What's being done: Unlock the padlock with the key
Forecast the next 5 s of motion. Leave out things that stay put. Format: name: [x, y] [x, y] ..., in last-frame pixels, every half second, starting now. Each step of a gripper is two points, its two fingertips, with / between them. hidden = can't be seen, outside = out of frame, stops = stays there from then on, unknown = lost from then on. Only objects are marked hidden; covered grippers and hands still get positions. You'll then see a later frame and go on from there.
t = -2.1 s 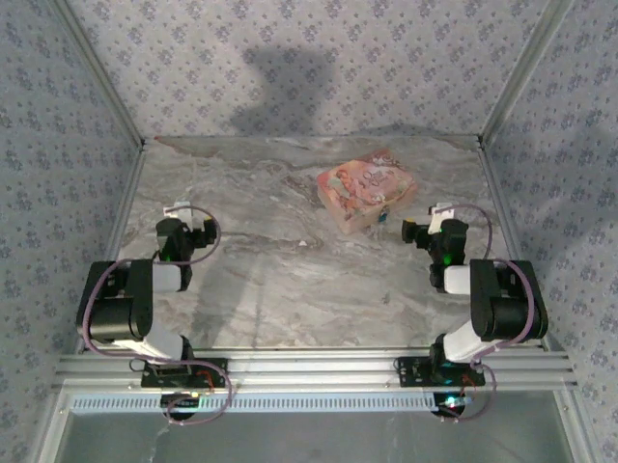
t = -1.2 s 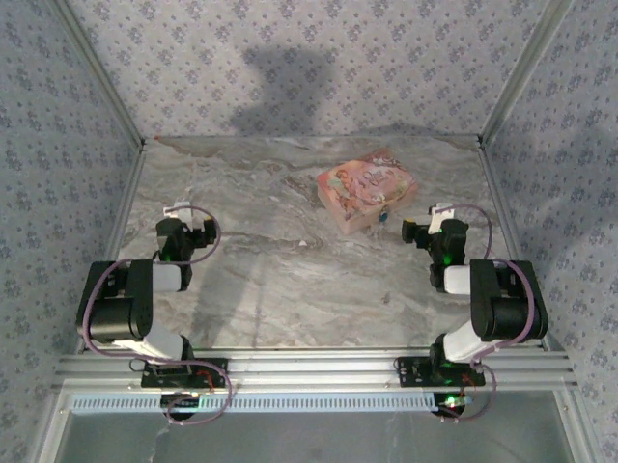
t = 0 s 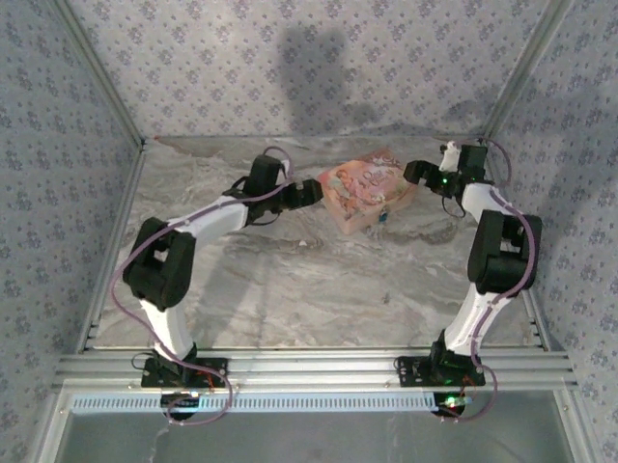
pink illustrated box: [367, 191] [361, 192] [339, 198] [320, 205] stops
small blue padlock: [383, 216] [375, 218] [343, 226] [313, 233] stops
small silver key: [380, 229] [374, 229] [345, 235] [313, 242] stops
robot's left gripper: [295, 201]/[320, 193] [320, 209]/[343, 200] [295, 206]/[317, 195] [270, 195]/[294, 184] [264, 203]/[291, 197] [279, 217]/[305, 211] [280, 216]/[306, 211] [280, 216]/[306, 211] [280, 216]/[305, 211] [279, 209]/[303, 205] [302, 202]/[313, 206]
robot's right gripper: [407, 171]/[430, 181] [390, 177]/[407, 184] [362, 205]/[379, 209] [352, 224]/[373, 228] [382, 261]/[400, 268] [383, 295]/[396, 300] [384, 295]/[392, 299] [385, 298]/[391, 301] [383, 297]/[384, 297] [376, 279]/[376, 279] [345, 224]/[345, 224]

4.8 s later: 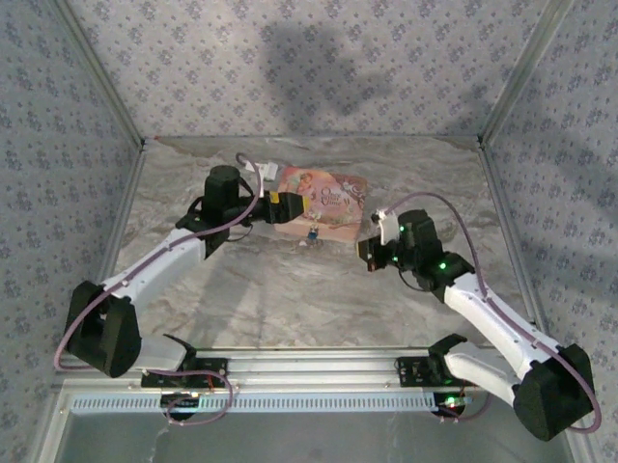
robot's left gripper: [292, 200]/[308, 201] [314, 209]/[321, 214] [321, 210]/[325, 214] [323, 210]/[323, 210] [323, 209]/[323, 209] [322, 207]/[322, 207] [322, 206]/[322, 206] [322, 205]/[322, 206] [321, 205]/[322, 205] [322, 205]/[322, 205] [313, 203]/[320, 208]
robot's right gripper: [358, 245]/[358, 245] [330, 215]/[330, 215] [325, 219]/[325, 219] [325, 215]/[328, 211] [322, 216]/[326, 210] [321, 225]/[326, 219] [321, 222]/[326, 215] [319, 221]/[323, 215] [319, 220]/[321, 217] [324, 218]/[325, 218] [330, 218]/[330, 218]

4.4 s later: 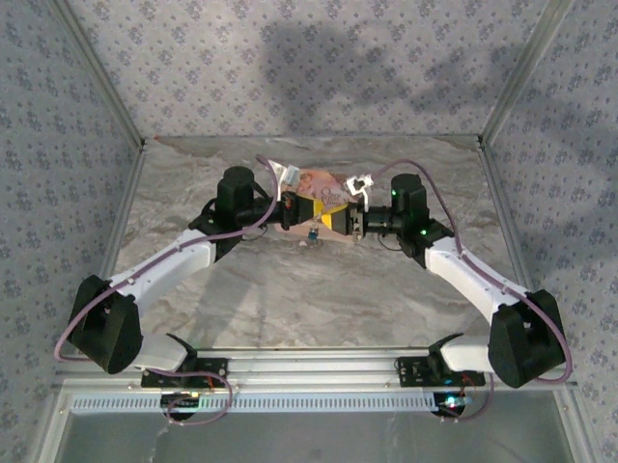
small blue padlock: [313, 233] [313, 233] [314, 233] [315, 233] [313, 221] hidden hidden hidden hidden hidden hidden
robot's left gripper: [321, 205]/[321, 205] [319, 205]/[321, 207] [287, 218]/[305, 220] [275, 228]/[294, 220] [280, 203]/[297, 196] [292, 226]/[312, 227] [297, 227]/[315, 230] [305, 221]/[320, 224] stops
robot's right gripper: [323, 218]/[323, 217] [327, 217]/[327, 217] [341, 222]/[341, 222] [346, 213]/[346, 213] stops

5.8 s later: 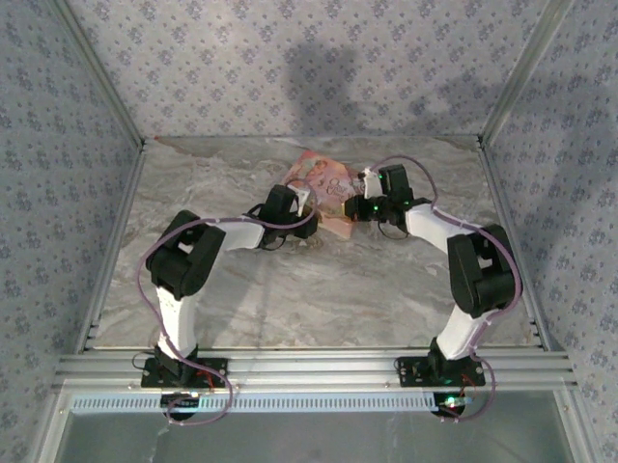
robot's right gripper: [344, 208]/[344, 208] [342, 224]/[342, 224] [332, 248]/[332, 248] [329, 244]/[329, 244] [325, 240]/[325, 240] [325, 238]/[325, 238] [326, 237]/[326, 237] [324, 233]/[324, 233] [319, 223]/[319, 223] [319, 225]/[319, 225] [321, 236]/[321, 236]

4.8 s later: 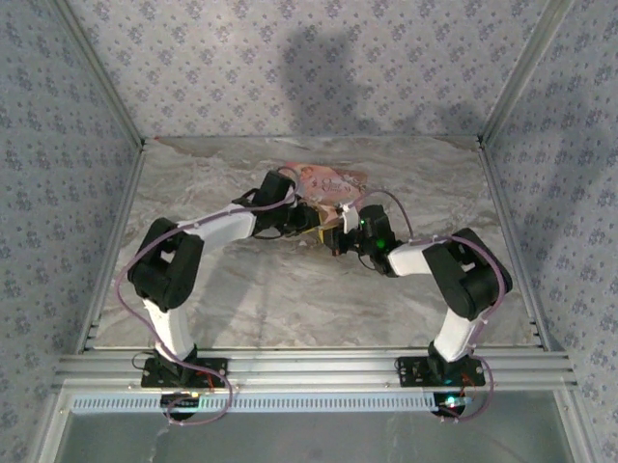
robot's left gripper: [316, 227]/[320, 225] [308, 241]/[320, 235] [294, 237]/[305, 225] [302, 236]/[310, 225] [307, 236]/[312, 228] [309, 232]/[311, 228] stops
robot's right gripper: [321, 232]/[321, 232] [324, 239]/[324, 239] [320, 239]/[320, 239] [314, 237]/[314, 237] [313, 237]/[313, 237] [312, 236]/[312, 236] [318, 236]/[324, 238] [316, 248]/[334, 228] [320, 259]/[326, 239] [315, 242]/[321, 229] [316, 236]/[319, 230]

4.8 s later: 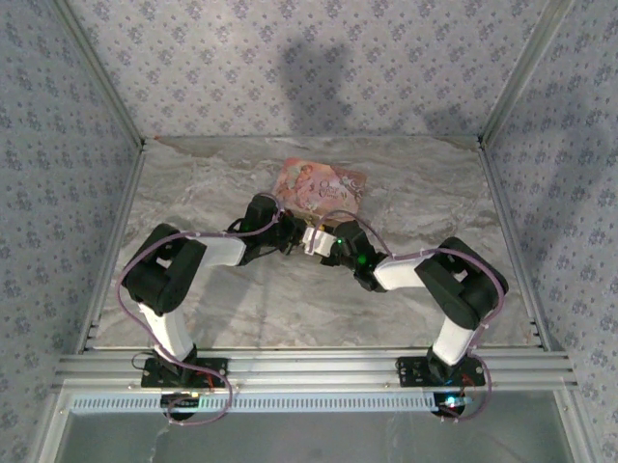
small silver key: hidden hidden hidden hidden [319, 231] [322, 234] [323, 235] [320, 235] [313, 235] [305, 235] [315, 235]
robot's left gripper: [312, 230]/[312, 230] [311, 230]/[312, 229] [311, 228]/[311, 228] [311, 227]/[311, 227] [307, 232]/[312, 223] [272, 221]/[285, 203] [260, 196]/[280, 182] [278, 202]/[294, 192] [277, 202]/[292, 195] [273, 210]/[289, 203] [276, 221]/[293, 213]
robot's right gripper: [316, 239]/[320, 230] [316, 233]/[317, 231] [316, 230]/[316, 230] [316, 230]/[316, 230] [320, 233]/[320, 233] [325, 233]/[325, 233] [323, 237]/[323, 237] [323, 237]/[323, 237] [326, 237]/[333, 239] [334, 221]/[344, 222] [332, 212]/[342, 210]

